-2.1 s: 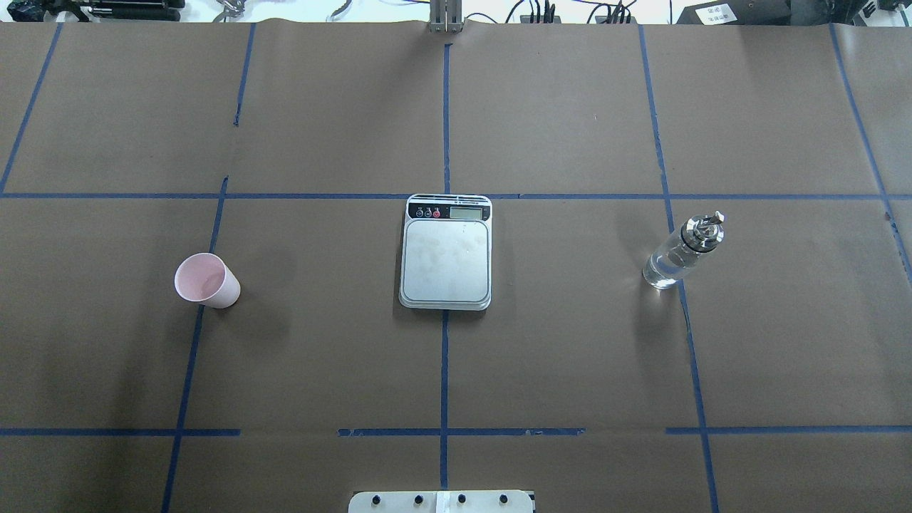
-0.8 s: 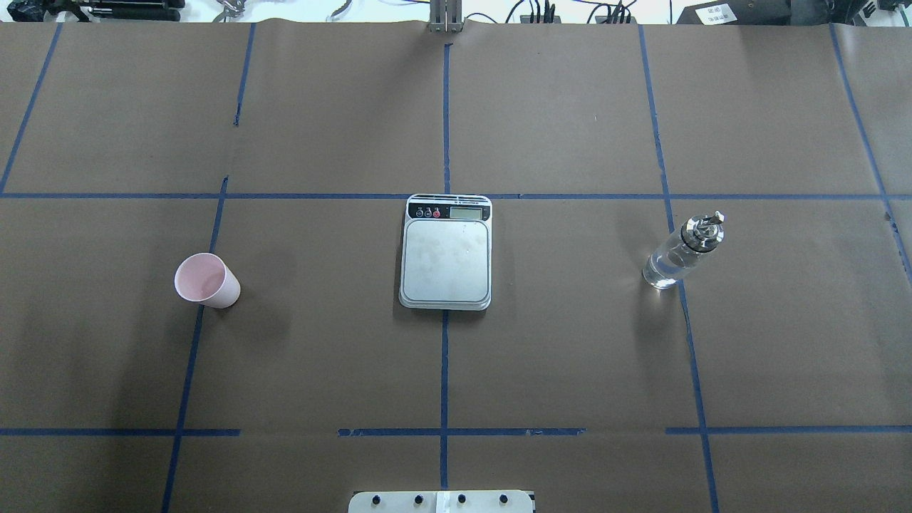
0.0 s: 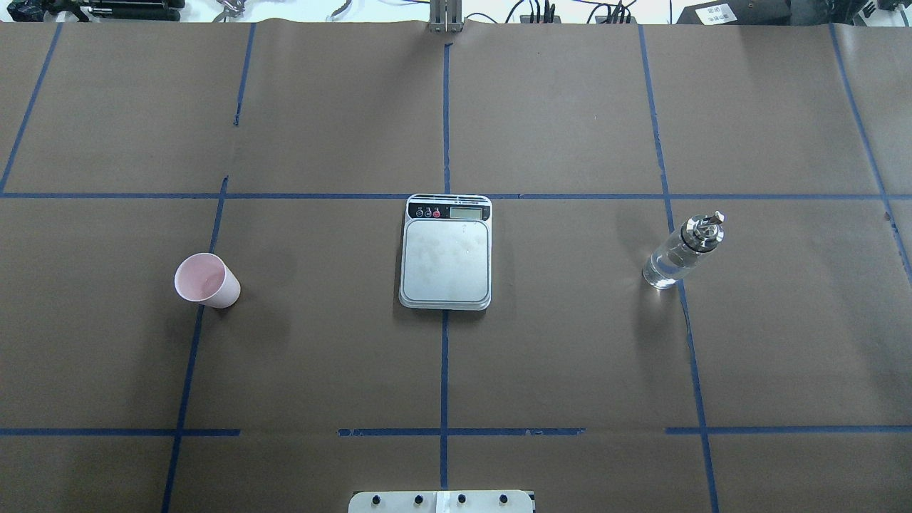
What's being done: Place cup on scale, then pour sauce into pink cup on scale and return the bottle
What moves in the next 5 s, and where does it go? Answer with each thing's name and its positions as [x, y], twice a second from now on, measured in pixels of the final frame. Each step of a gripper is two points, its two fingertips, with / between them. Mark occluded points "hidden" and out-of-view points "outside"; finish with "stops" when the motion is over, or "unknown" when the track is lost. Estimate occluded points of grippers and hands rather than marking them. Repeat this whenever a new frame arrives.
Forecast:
robot's left gripper: outside outside outside outside/[15, 124] [61, 189]/[110, 193] [120, 238]/[154, 237] [145, 246]/[175, 245] [163, 253]/[187, 253] [164, 255]/[188, 255] stops

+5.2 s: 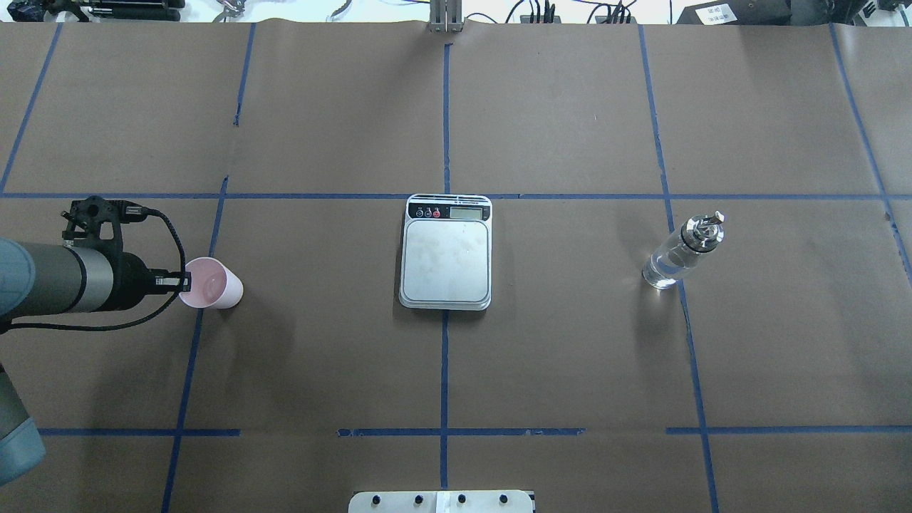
pink cup: [212, 284] [254, 272] [310, 260] [440, 275] [454, 258] [453, 252] [452, 245] [451, 238] stops
robot's left gripper: [173, 261]/[190, 261] [223, 246]/[224, 246] [342, 243]/[343, 243] [426, 244]/[428, 244] [431, 232]/[433, 232] [428, 217]/[429, 217] [428, 214]/[430, 214] [402, 202]/[449, 206] [292, 170]/[353, 189] [42, 90]/[101, 131] outside
robot's right gripper: outside outside outside outside outside outside outside outside outside [841, 164]/[883, 173] [699, 230]/[758, 238]

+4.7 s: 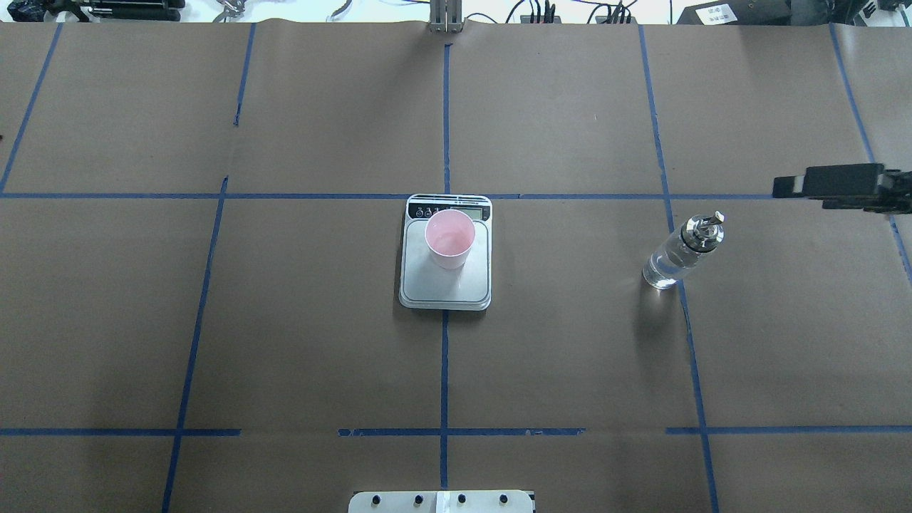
robot's left gripper: outside/[4, 111] outside outside outside outside outside stops
robot's right gripper: [788, 181]/[833, 192] [673, 250]/[734, 255] [643, 283]/[703, 284] [657, 292]/[712, 292] [658, 291]/[713, 291] [658, 287]/[714, 286] [648, 289]/[703, 288] [640, 284]/[694, 283] [653, 271]/[708, 271] [662, 253]/[718, 255] [661, 243]/[716, 245]

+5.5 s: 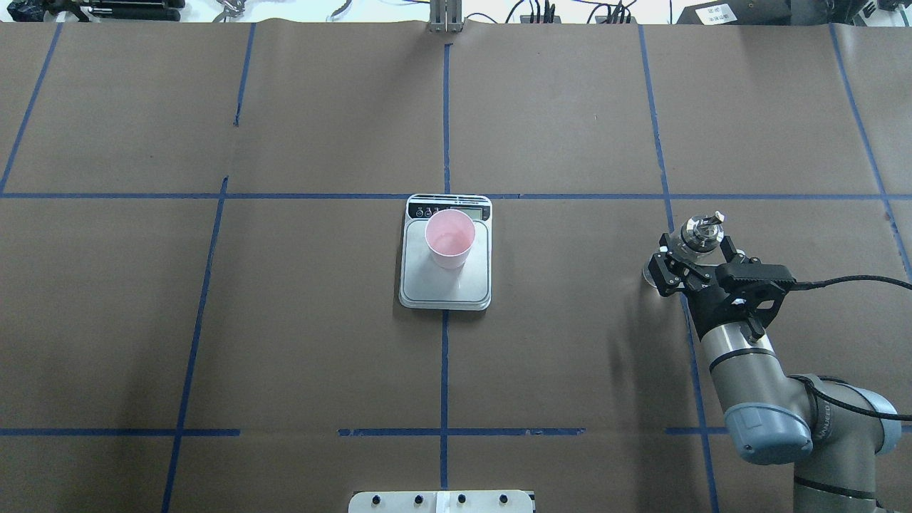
clear glass bottle with metal spout: [681, 252] [679, 250] [675, 242] [646, 232] [618, 222] [596, 214] [596, 214] [580, 202] [572, 206] [570, 214] [562, 210]
robot's right gripper: [663, 237]/[719, 240] [661, 229]/[701, 231] [657, 221]/[699, 218] [621, 211]/[664, 202] [597, 203]/[639, 186] [575, 194]/[616, 173] [573, 196]/[614, 175] [546, 190]/[582, 167] [538, 200]/[566, 174] [536, 215]/[555, 188] [526, 213]/[541, 185]

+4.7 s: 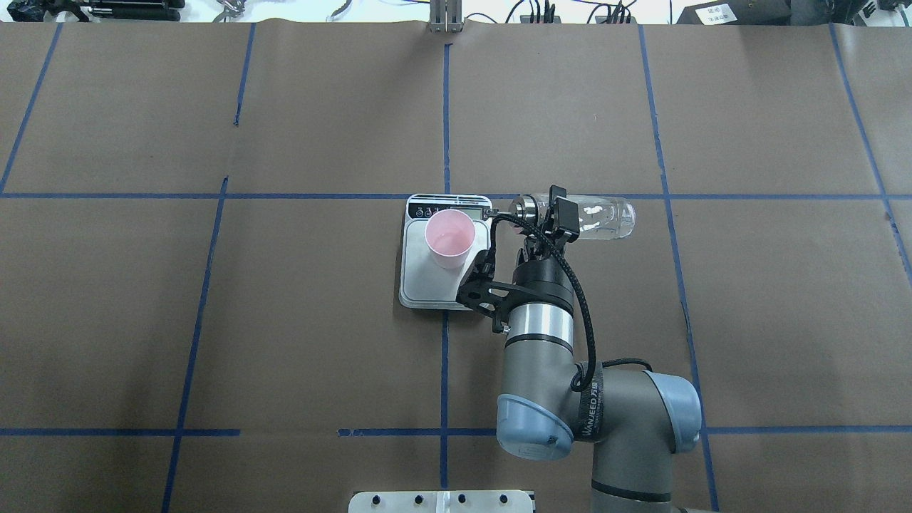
clear glass bottle with metal spout: [570, 217] [560, 207] [557, 200] [557, 196] [557, 194] [554, 194] stops
robot's right gripper: [536, 216]/[553, 189] [525, 209]/[538, 181] [520, 200]/[529, 172] [528, 196]/[535, 170] [527, 195]/[531, 170] stops

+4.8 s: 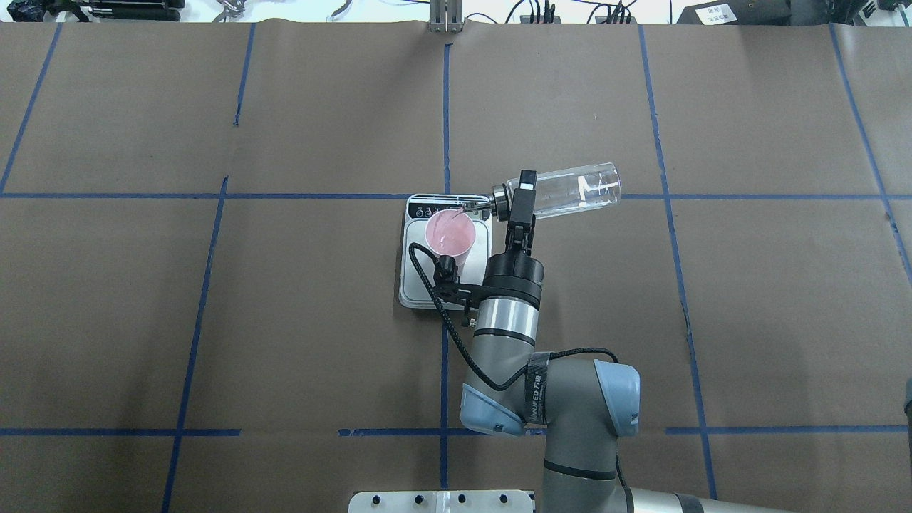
clear glass bottle with metal spout: [553, 194] [544, 195] [535, 195] [520, 195] [514, 193] [534, 198] [563, 206] [601, 215] [636, 225] [654, 236] [669, 240]
robot's right gripper: [525, 195]/[527, 171] [516, 192]/[524, 167] [503, 193]/[521, 166] [489, 188]/[521, 164] [482, 179]/[524, 158] [494, 180]/[537, 162] [536, 192]/[582, 182] [583, 203]/[628, 198] [612, 205]/[655, 201] [631, 217]/[671, 214] [649, 221]/[689, 217]

